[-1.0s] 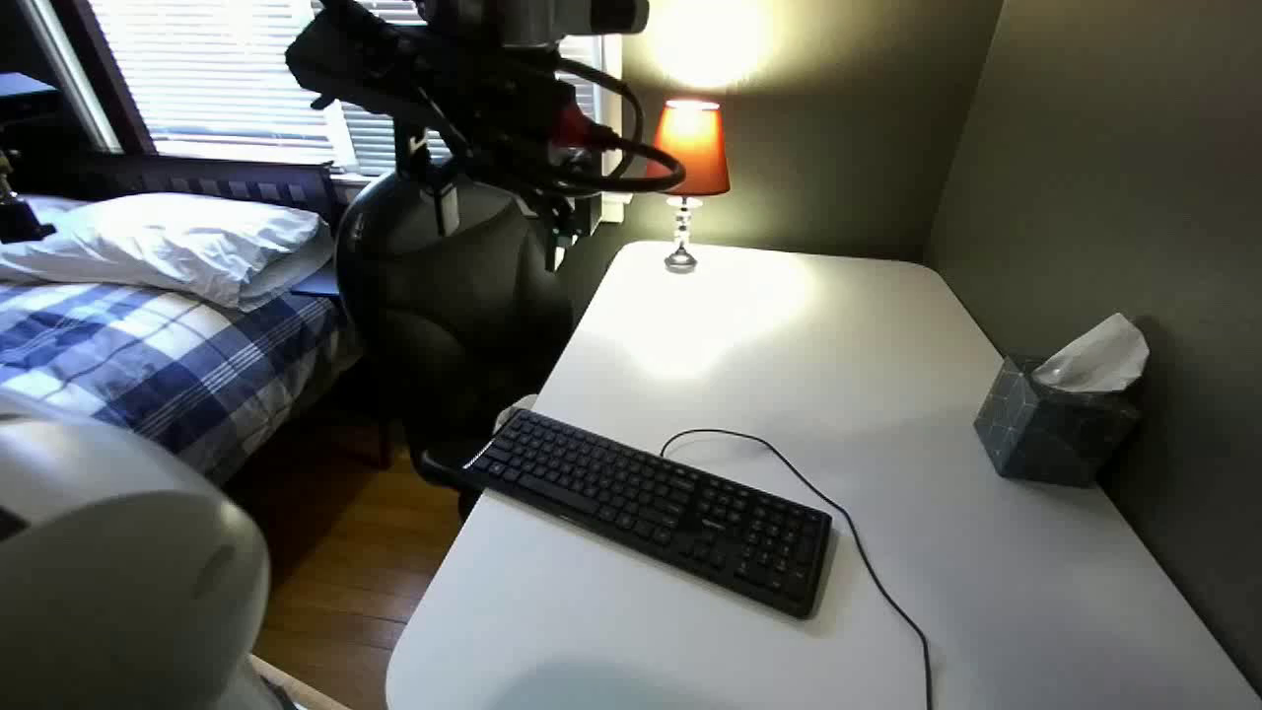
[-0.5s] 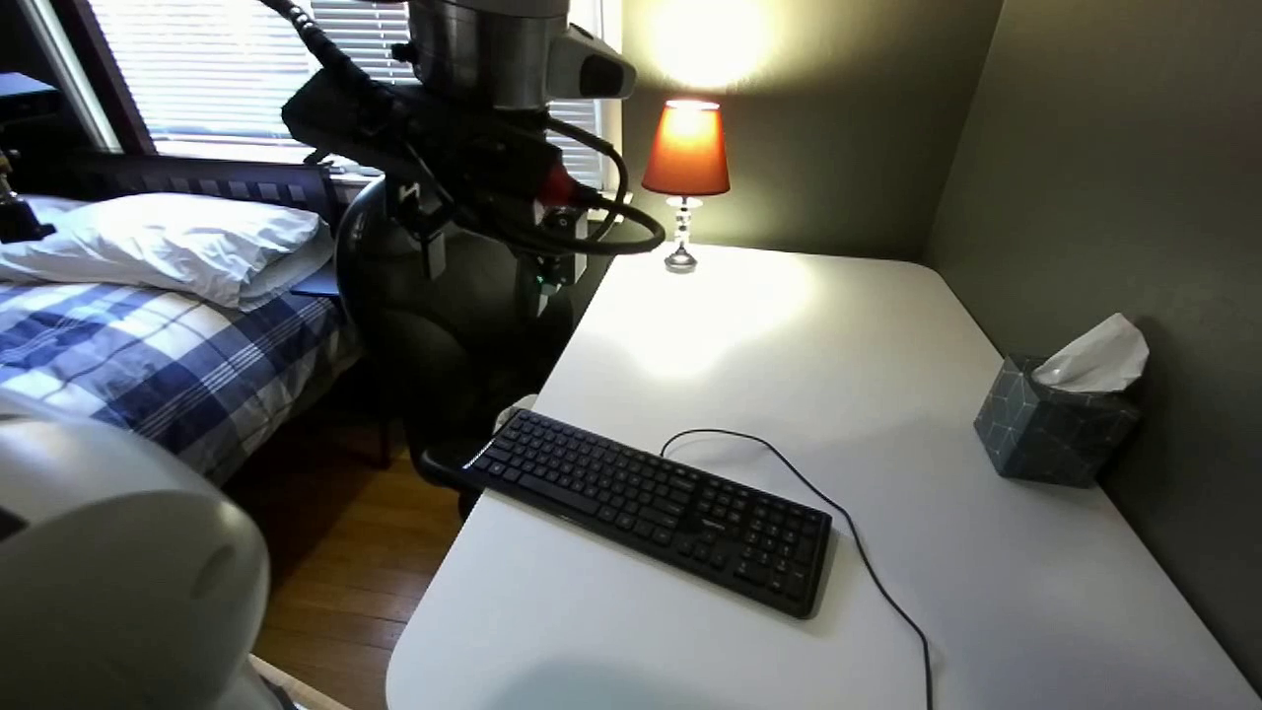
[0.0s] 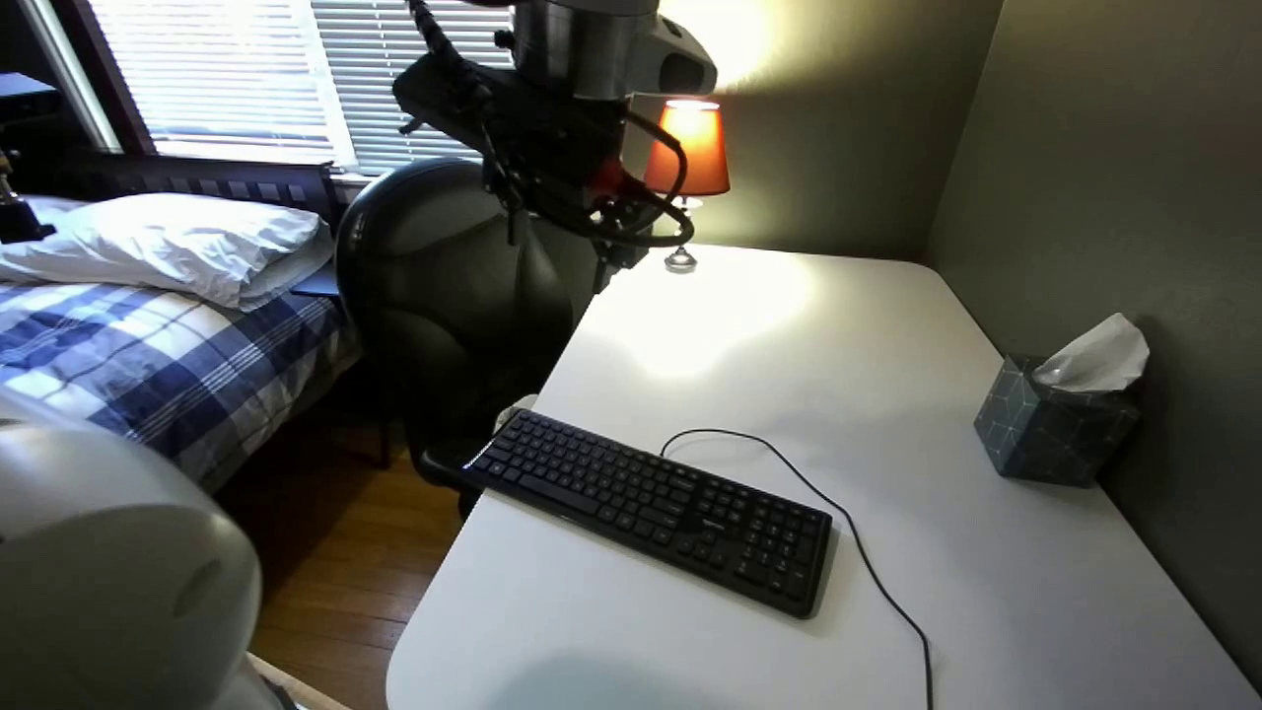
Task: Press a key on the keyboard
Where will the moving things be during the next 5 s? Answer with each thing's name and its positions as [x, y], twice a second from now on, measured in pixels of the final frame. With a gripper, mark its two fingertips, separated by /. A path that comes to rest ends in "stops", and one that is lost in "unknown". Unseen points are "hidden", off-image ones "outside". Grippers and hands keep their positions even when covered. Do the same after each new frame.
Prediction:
gripper: [601, 290]/[523, 248] [654, 322]/[583, 293] [680, 368]/[608, 347] [691, 419]/[622, 400] [676, 442]/[645, 433] [664, 447]/[663, 447] [667, 456]/[667, 455] [665, 460]/[665, 460] stops

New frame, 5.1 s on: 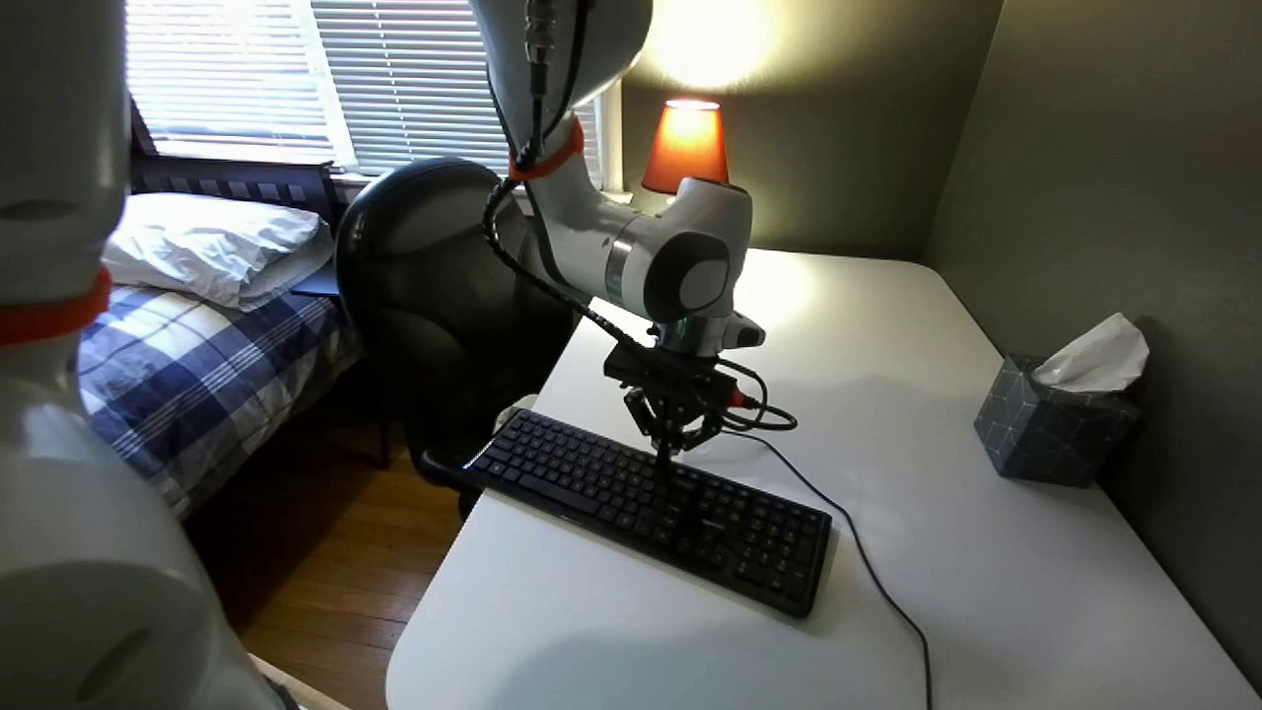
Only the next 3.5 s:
gripper: [663, 467]/[663, 467] [664, 468]/[663, 467] [664, 468]/[663, 468] [664, 468]/[663, 468] [664, 468]/[663, 468] [668, 468]/[667, 468] [671, 457]/[670, 457] [681, 447]/[655, 436]

